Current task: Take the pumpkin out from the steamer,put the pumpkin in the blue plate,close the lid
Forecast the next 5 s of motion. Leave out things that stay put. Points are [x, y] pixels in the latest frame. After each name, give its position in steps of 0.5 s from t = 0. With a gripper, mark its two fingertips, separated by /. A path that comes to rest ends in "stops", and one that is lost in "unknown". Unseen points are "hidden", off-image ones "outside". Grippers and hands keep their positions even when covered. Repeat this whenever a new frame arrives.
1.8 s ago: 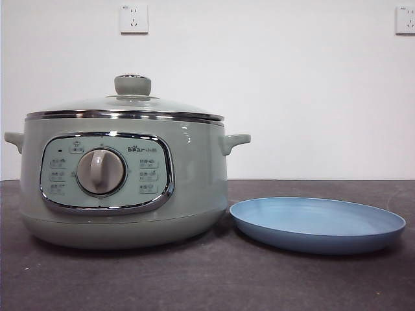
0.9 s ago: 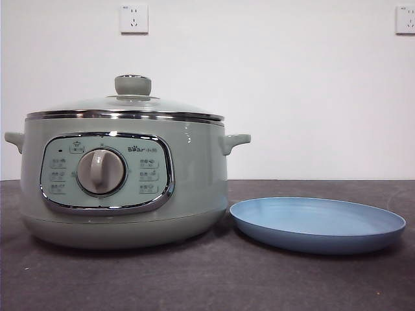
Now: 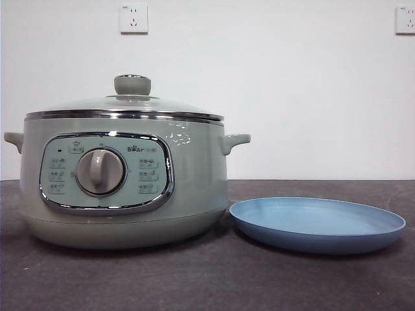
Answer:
glass steamer lid: [126, 104] [126, 104] [126, 104] [126, 104] [126, 104] [126, 104] [126, 104] [124, 99] [104, 56] [79, 1] hidden
left gripper: outside outside outside outside [71, 19]/[105, 5] [114, 64]/[153, 46] [122, 96]/[157, 90] [120, 89]/[152, 85] [119, 84]/[150, 80] outside outside
right gripper: outside outside outside outside outside outside outside outside outside [257, 5]/[307, 54] [141, 40]/[204, 79]

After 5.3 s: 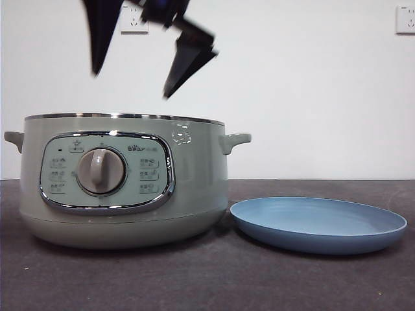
glass steamer lid: hidden hidden hidden hidden hidden [97, 1] [95, 1] [78, 11] [109, 74] [124, 102] [124, 102]
orange toy pumpkin: hidden hidden hidden hidden [365, 58] [315, 176] [318, 205] stops
left gripper: outside outside outside outside outside outside outside outside [107, 57]/[140, 57] [121, 92]/[156, 91] [109, 67]/[148, 59]
right gripper: [95, 74]/[165, 97] [90, 147]/[155, 160] [93, 154]/[147, 163] outside [334, 59]/[394, 50] [282, 174]/[342, 167] [281, 202]/[350, 199] [284, 92]/[351, 103] [309, 3]/[374, 22] [318, 0]/[379, 12] [321, 0]/[380, 13]

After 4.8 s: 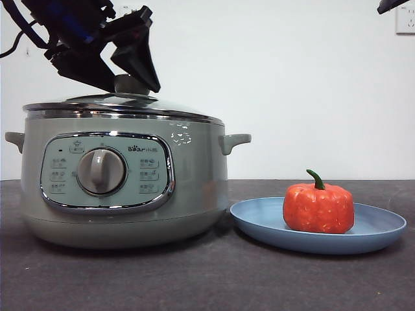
left gripper: [121, 93]/[158, 91] [80, 28]/[118, 16] [13, 3]/[45, 0] outside outside outside outside outside outside outside outside
right gripper: [318, 0]/[379, 12] [328, 0]/[383, 17] [346, 0]/[389, 24] [357, 0]/[394, 30] [357, 0]/[394, 31] [357, 0]/[395, 33] [357, 0]/[395, 34] [357, 0]/[395, 34] [376, 0]/[407, 27] outside outside

